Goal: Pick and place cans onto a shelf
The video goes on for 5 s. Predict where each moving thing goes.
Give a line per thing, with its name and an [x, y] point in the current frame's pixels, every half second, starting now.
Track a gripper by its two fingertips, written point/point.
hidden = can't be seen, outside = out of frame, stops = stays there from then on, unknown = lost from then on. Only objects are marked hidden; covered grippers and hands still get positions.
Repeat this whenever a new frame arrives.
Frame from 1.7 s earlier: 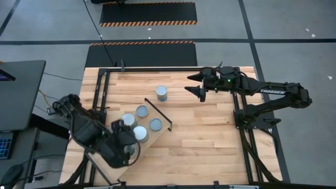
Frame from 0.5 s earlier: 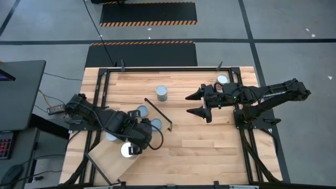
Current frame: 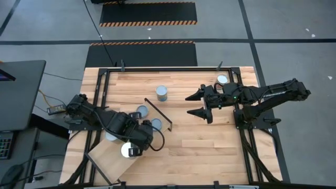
robot's left gripper: [142, 136]/[142, 136] [144, 138]/[144, 138] [145, 134]/[145, 137] [152, 89]/[155, 96] [154, 77]/[161, 85] [157, 81]/[166, 86] [159, 81]/[168, 88] [157, 82]/[168, 86] [158, 82]/[166, 84] [158, 85]/[169, 88] [157, 87]/[168, 90]
robot's right gripper: [187, 112]/[185, 100] [186, 110]/[185, 97] [185, 106]/[185, 94] [184, 98]/[186, 87] [184, 90]/[188, 80] [188, 64]/[194, 59] [190, 61]/[195, 56] [187, 71]/[190, 64] [187, 74]/[190, 67] [188, 71]/[191, 64] [188, 71]/[192, 65]

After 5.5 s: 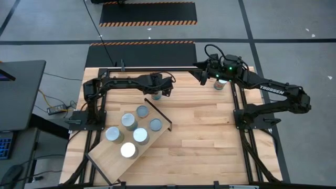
can with teal and red label: [156, 92] [156, 92] [156, 92] [156, 92] [156, 92] [155, 91] [155, 91] [155, 91] [153, 91] [133, 113] [108, 147]
robot's left gripper: [152, 86]/[163, 89] [149, 84]/[160, 86] [150, 85]/[161, 87] [152, 84]/[163, 87] [151, 85]/[162, 87] [149, 84]/[160, 86] [149, 86]/[160, 89] [151, 87]/[161, 90] [148, 84]/[157, 90] [137, 100]/[139, 110] [104, 137]/[96, 150]
robot's right gripper: [188, 70]/[192, 64] [188, 71]/[192, 64] [188, 71]/[192, 64] [188, 71]/[192, 64] [188, 71]/[192, 65] [188, 71]/[192, 65] [188, 72]/[192, 65] [188, 72]/[192, 65] [189, 76]/[192, 67] [187, 79]/[191, 70] [186, 75]/[192, 69]

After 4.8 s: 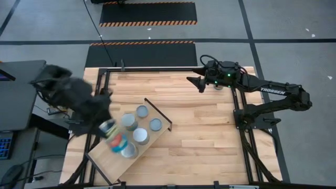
can with teal and red label: [113, 135] [99, 163] [108, 170] [100, 158] [101, 153] stops
robot's left gripper: [115, 125]/[108, 138] [99, 153]/[94, 168] [103, 160]/[106, 174] [95, 149]/[99, 162] [99, 145]/[102, 158] [98, 144]/[99, 158] [97, 143]/[99, 159] [95, 142]/[97, 157] [118, 102]/[125, 114] [128, 67]/[140, 73] [123, 52]/[135, 61]
robot's right gripper: [186, 77]/[191, 70] [187, 75]/[193, 69] [187, 82]/[193, 73] [186, 88]/[190, 79] [186, 89]/[190, 80] [186, 89]/[190, 81] [186, 90]/[190, 81] [186, 89]/[190, 80] [207, 73]/[218, 70] [218, 74]/[229, 76] [214, 78]/[225, 81]

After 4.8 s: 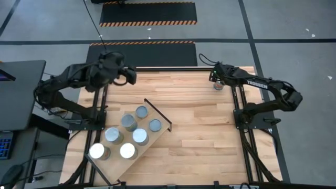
can with red label and silver lid: [220, 82] [217, 82] [208, 83] [198, 112] [189, 138] [184, 152] [185, 153] [185, 153] [182, 157] [175, 160] [167, 164]
robot's left gripper: [125, 57]/[137, 64] [128, 55]/[138, 66] [140, 59]/[146, 72] [153, 81]/[153, 97] [171, 92]/[173, 108] [166, 116]/[166, 133] [162, 153]/[159, 173] [158, 178]/outside [157, 175]/outside [163, 166]/[159, 187] [166, 163]/[164, 183]
robot's right gripper: [216, 78]/[227, 80] [214, 77]/[224, 80] [203, 82]/[212, 78] [197, 116]/[198, 104] [186, 145]/[183, 132] [185, 160]/[181, 147] [187, 161]/[184, 145] [197, 157]/[195, 142] [188, 162]/[185, 151] [191, 161]/[189, 152] [176, 168]/[174, 159]

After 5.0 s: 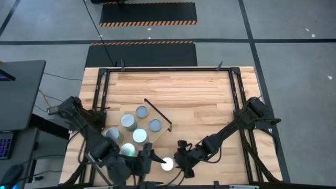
robot's left gripper: [166, 163]/[164, 183] [175, 157]/[172, 174] [175, 156]/[171, 170] [173, 158]/[169, 172] [172, 158]/[170, 171] [172, 158]/[170, 171] [173, 156]/[172, 168] [172, 156]/[172, 172] stops
robot's right gripper: [176, 168]/[174, 159] [198, 153]/[199, 144] [212, 149]/[214, 141] [208, 154]/[211, 146] stops

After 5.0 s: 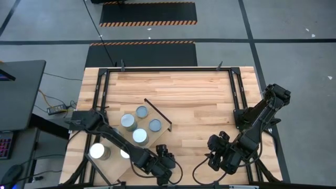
can with red label and silver lid: [167, 166] hidden hidden [119, 180] [117, 176] [114, 171] [111, 167] stops
robot's left gripper: [170, 156]/[171, 171] [172, 163]/[171, 176] [163, 159]/[159, 174] [131, 170]/[124, 185] [123, 172]/[117, 188] [118, 163]/[112, 178] [116, 161]/[109, 176] [117, 159]/[111, 176] [115, 159]/[108, 175] [114, 157]/[107, 174] [122, 153]/[116, 171]
robot's right gripper: [205, 155]/[209, 147] [204, 156]/[208, 148] [204, 156]/[207, 148] [203, 156]/[207, 149] [200, 155]/[204, 147] [199, 156]/[202, 149] [197, 158]/[200, 151] [196, 158]/[199, 150] [194, 156]/[197, 149] [193, 156]/[195, 148] [192, 157]/[194, 149]

